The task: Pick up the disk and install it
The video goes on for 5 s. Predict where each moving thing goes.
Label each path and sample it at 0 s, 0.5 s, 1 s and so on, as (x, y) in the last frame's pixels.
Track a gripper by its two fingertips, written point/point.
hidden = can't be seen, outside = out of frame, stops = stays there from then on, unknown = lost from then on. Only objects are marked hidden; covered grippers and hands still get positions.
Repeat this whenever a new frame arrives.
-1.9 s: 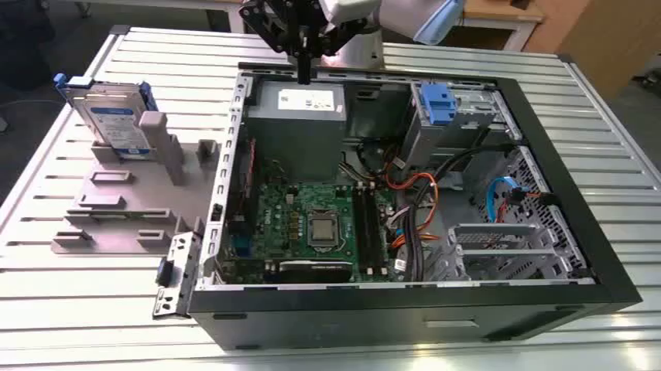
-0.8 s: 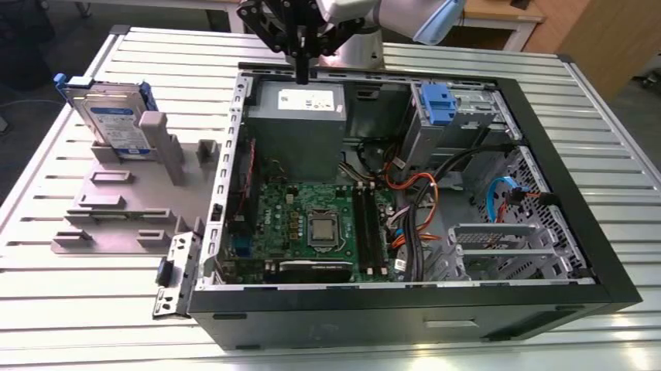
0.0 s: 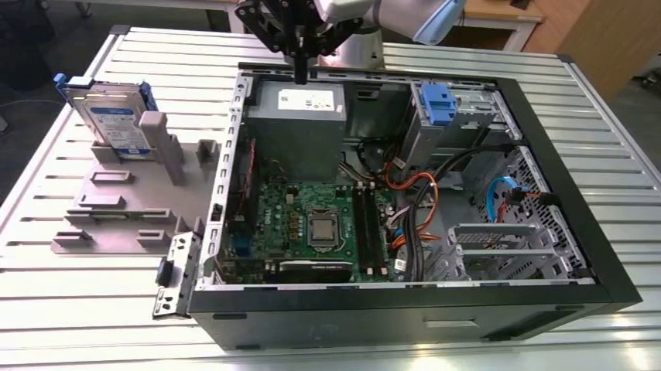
gripper: (304, 81)/(304, 81) (303, 81)/(303, 81) (303, 81)/(302, 81) (302, 81)/(301, 80) (300, 80)/(299, 80) (298, 80)/(298, 80) (297, 80)/(296, 80) (295, 80)/(295, 80) (294, 80)/(293, 80) (288, 80)/(288, 80) (284, 80)/(283, 80)

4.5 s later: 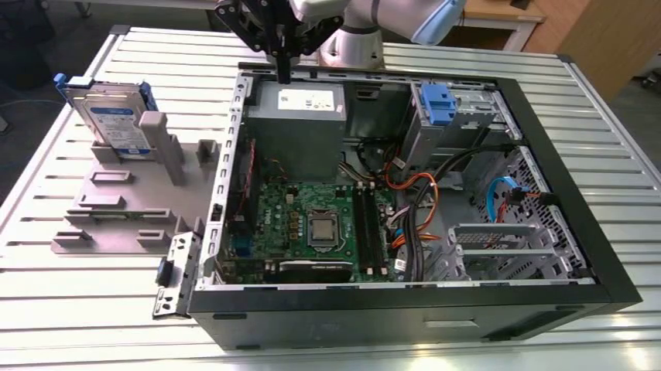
gripper: (288, 80)/(288, 80) (284, 80)/(283, 80) (281, 80)/(280, 80) (279, 79)/(278, 79) (277, 79)/(277, 79) (276, 78)/(276, 78) (275, 77)/(275, 77) (273, 76)/(272, 76) stops

